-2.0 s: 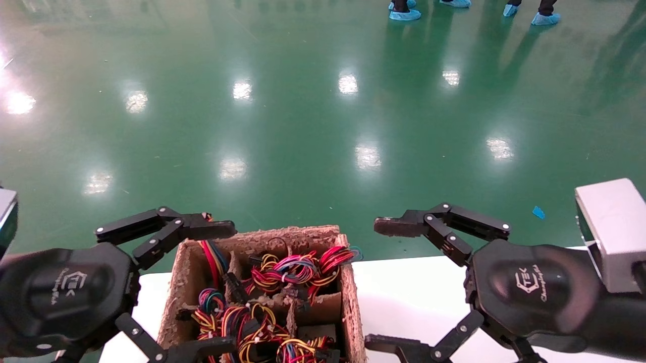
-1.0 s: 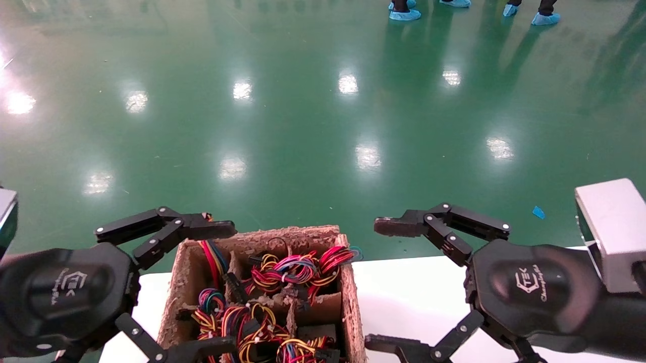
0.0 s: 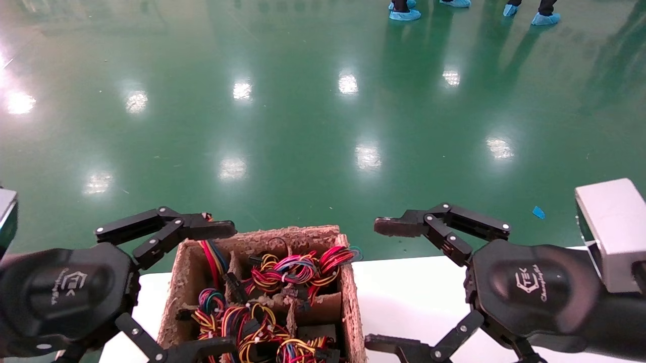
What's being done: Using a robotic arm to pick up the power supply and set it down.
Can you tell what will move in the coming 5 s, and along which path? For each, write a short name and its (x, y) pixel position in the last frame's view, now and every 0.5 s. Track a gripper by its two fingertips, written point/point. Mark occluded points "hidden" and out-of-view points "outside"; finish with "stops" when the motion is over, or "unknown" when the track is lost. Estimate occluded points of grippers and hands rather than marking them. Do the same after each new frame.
left gripper: (234, 229)/(235, 344) (234, 229)/(235, 344) (236, 231)/(237, 340) (241, 237)/(243, 330) (249, 250)/(251, 309) (254, 270)/(254, 288) (254, 275)/(254, 281) stops
right gripper: (374, 226)/(365, 343) (374, 226)/(365, 343) (374, 226)/(365, 343) (374, 226)/(365, 343) (359, 234)/(349, 348) (290, 267)/(273, 353) (200, 313)/(198, 362) (181, 324)/(186, 362) (172, 337)/(183, 362) (176, 351)/(183, 362) (173, 358)/(177, 362)

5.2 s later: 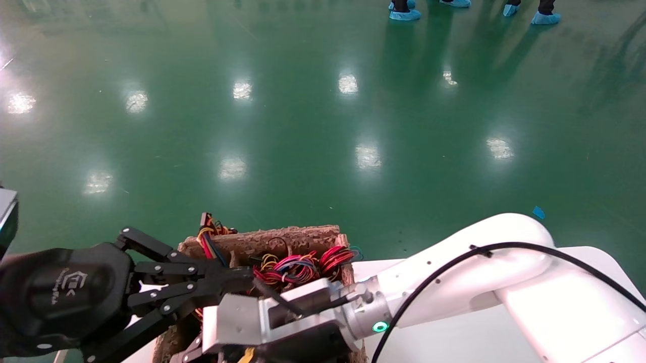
grey power supply with coloured cables: (200, 336) (192, 345) (195, 345) (210, 320) (232, 249) (268, 161) (367, 137) (478, 179) (569, 241) (571, 254) (550, 255)
right gripper: (170, 359)/(173, 362) (172, 324)/(173, 332) (204, 272)/(205, 280) (234, 220)/(233, 228) (252, 127)/(249, 134) (263, 47)/(260, 54) (382, 37)/(379, 44) (514, 110)/(511, 117) (617, 175)/(615, 182) (620, 193)/(618, 199) (598, 199)/(595, 205)

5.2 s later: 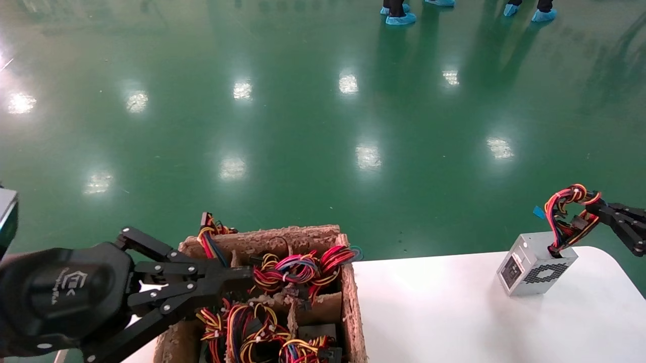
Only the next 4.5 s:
grey power supply with coloured cables: (542, 255) (540, 261) (538, 264) (535, 265) (531, 265) stops
left gripper: (252, 275)/(252, 281) (252, 275)/(252, 281) (252, 275)/(252, 281) (252, 275)/(252, 281) (252, 275)/(252, 281) (253, 275)/(253, 281) (253, 274)/(253, 283) (251, 266)/(252, 293) (244, 250)/(245, 315) (238, 234)/(239, 337)
right gripper: (589, 202)/(586, 208) (592, 220)/(589, 226) (592, 242)/(589, 249) (599, 251)/(585, 262) (612, 249)/(580, 267) (608, 219)/(567, 248) (562, 197)/(525, 239) (499, 192)/(472, 247) (443, 208)/(423, 291) (386, 224)/(375, 335)

